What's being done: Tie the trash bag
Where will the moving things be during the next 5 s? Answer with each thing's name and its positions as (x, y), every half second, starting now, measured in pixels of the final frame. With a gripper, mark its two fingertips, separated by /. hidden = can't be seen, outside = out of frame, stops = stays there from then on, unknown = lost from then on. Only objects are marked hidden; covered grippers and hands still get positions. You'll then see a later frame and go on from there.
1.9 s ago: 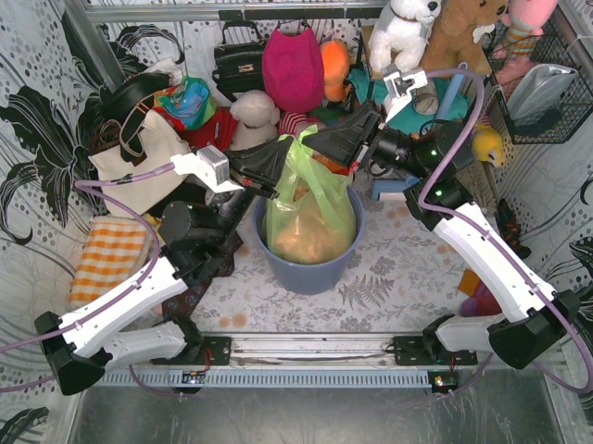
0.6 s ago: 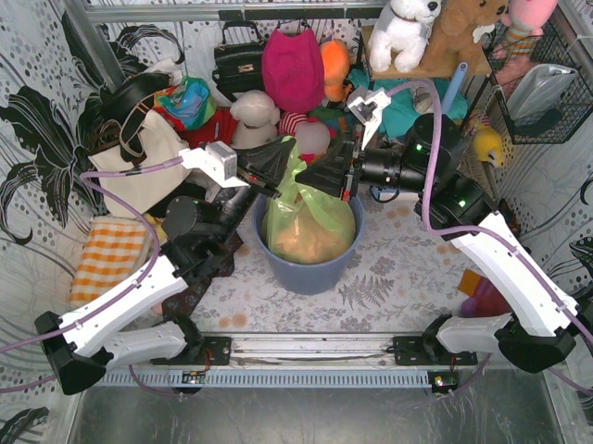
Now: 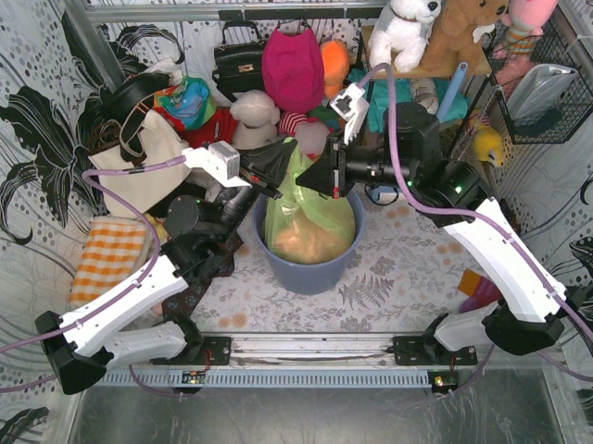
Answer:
robot's left gripper: (293, 137)/(293, 137) (294, 140)/(294, 140) (292, 141)/(292, 141) (295, 147)/(295, 147) (276, 145)/(297, 161) (260, 145)/(283, 153) (282, 167)/(296, 177) (302, 189)/(302, 189) (295, 194)/(295, 194) (294, 210)/(294, 210) (307, 226)/(307, 226)
robot's right gripper: (297, 179)/(297, 179) (283, 186)/(283, 186) (285, 184)/(285, 184) (287, 187)/(287, 187) (300, 188)/(300, 188) (308, 182)/(308, 182) (309, 183)/(309, 183) (309, 184)/(309, 184) (303, 190)/(303, 190) (299, 182)/(299, 182) (291, 180)/(291, 180)

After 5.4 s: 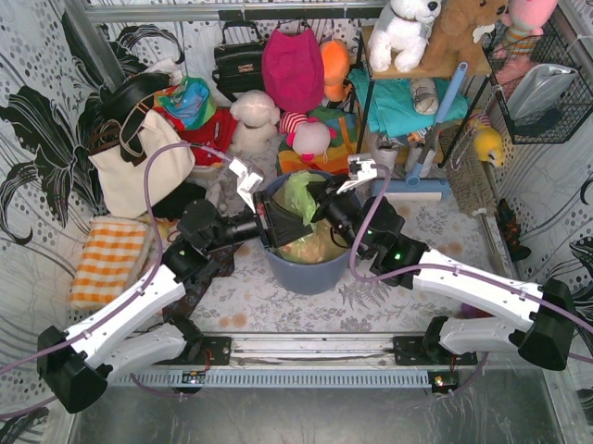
robot's left gripper: (317, 228)/(318, 229) (277, 201)/(290, 220) (267, 179)/(288, 196) (262, 169)/(280, 191) (283, 186)/(289, 196) (289, 203)/(289, 203) (292, 221)/(292, 221) (310, 236)/(310, 239) (284, 220)/(290, 235) (254, 200)/(264, 208) (268, 195)/(278, 200)
robot's right gripper: (293, 181)/(293, 181) (297, 182)/(297, 182) (297, 182)/(297, 182) (298, 183)/(298, 183) (298, 183)/(298, 183) (296, 183)/(296, 183) (290, 181)/(290, 181) (285, 182)/(285, 182) (288, 187)/(288, 187) (271, 199)/(271, 199) (267, 204)/(267, 204)

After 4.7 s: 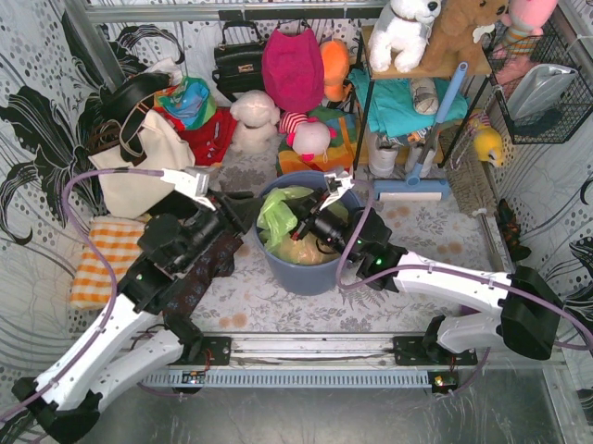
robot's left gripper: (255, 194)/(267, 199) (275, 200)/(284, 207) (276, 221)/(284, 230) (252, 214)/(263, 219) (258, 200)/(272, 205) (246, 197)/(258, 200) (268, 205)/(276, 210) (282, 219)/(282, 219) (294, 228)/(294, 228) (287, 223)/(293, 233) (261, 222)/(270, 230)

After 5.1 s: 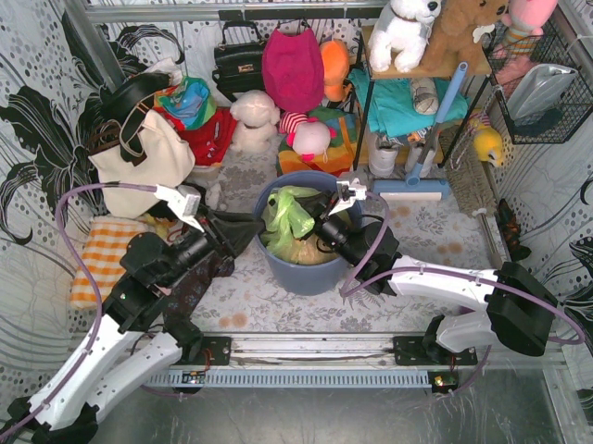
robot's left gripper: (256, 217)/(265, 225) (260, 184)/(270, 189) (267, 181)/(273, 185) (270, 185)/(275, 189) (274, 189)/(277, 192) (276, 191)/(276, 191) (273, 188)/(273, 188) (270, 186)/(270, 186) stops
robot's right gripper: (270, 199)/(270, 199) (271, 198)/(271, 198) (273, 197)/(273, 197) (273, 197)/(273, 197) (273, 198)/(273, 198) (272, 198)/(272, 198) (279, 197)/(280, 196) (294, 203)/(298, 199) (296, 209)/(305, 200) (297, 212)/(306, 206) (308, 205)/(317, 200)

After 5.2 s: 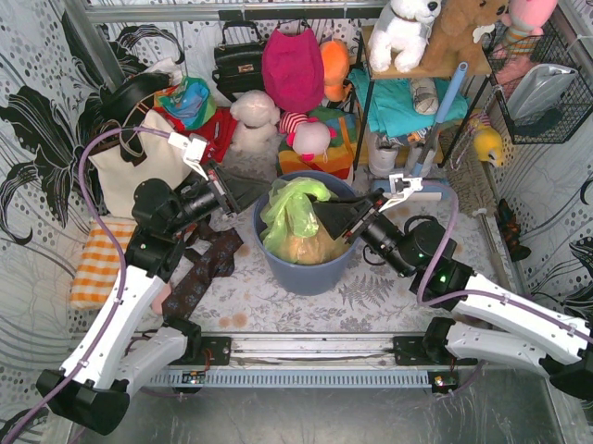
robot's left gripper: (270, 182)/(270, 183) (270, 173)/(276, 180) (291, 148)/(299, 162) (310, 152)/(319, 165) (284, 146)/(296, 165) (328, 190)/(340, 218) (318, 184)/(337, 213) (332, 200)/(343, 239) (313, 205)/(316, 245) (332, 226)/(327, 247) (321, 219)/(318, 232)
robot's right gripper: (312, 203)/(320, 199) (308, 208)/(322, 201) (313, 209)/(329, 195) (292, 221)/(306, 210) (311, 211)/(311, 211) (318, 202)/(324, 198) (337, 199)/(337, 199) (352, 198)/(365, 188) (366, 197)/(379, 188) (375, 197)/(387, 188) (373, 198)/(385, 190)

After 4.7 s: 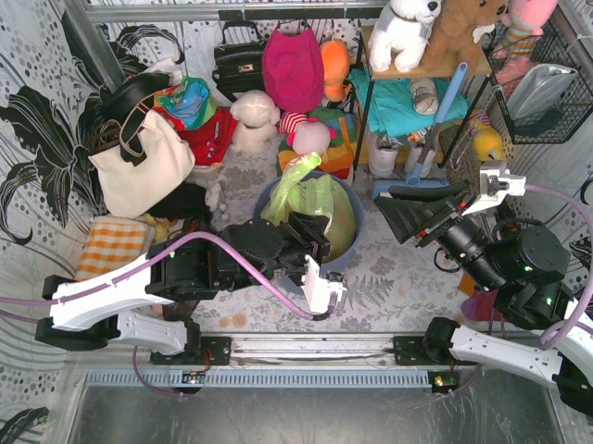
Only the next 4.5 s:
green plastic trash bag: (308, 216) (308, 216) (307, 216) (307, 217) (307, 219) (309, 214) (312, 203) stops
robot's left gripper: (328, 220)/(323, 241) (320, 224)/(320, 224) (329, 213)/(329, 213) (335, 230)/(335, 230) (334, 233)/(334, 233) (352, 209)/(352, 209) (376, 180)/(376, 180) (346, 128)/(384, 181) (235, 79)/(285, 104) (258, 100)/(300, 126)
robot's right gripper: (375, 197)/(387, 188) (371, 198)/(383, 190) (333, 172)/(350, 163) (320, 133)/(351, 120) (307, 161)/(324, 153) (293, 138)/(293, 138) (269, 119)/(269, 119) (271, 117)/(287, 100) (339, 118)/(368, 95) (335, 158)/(355, 138)

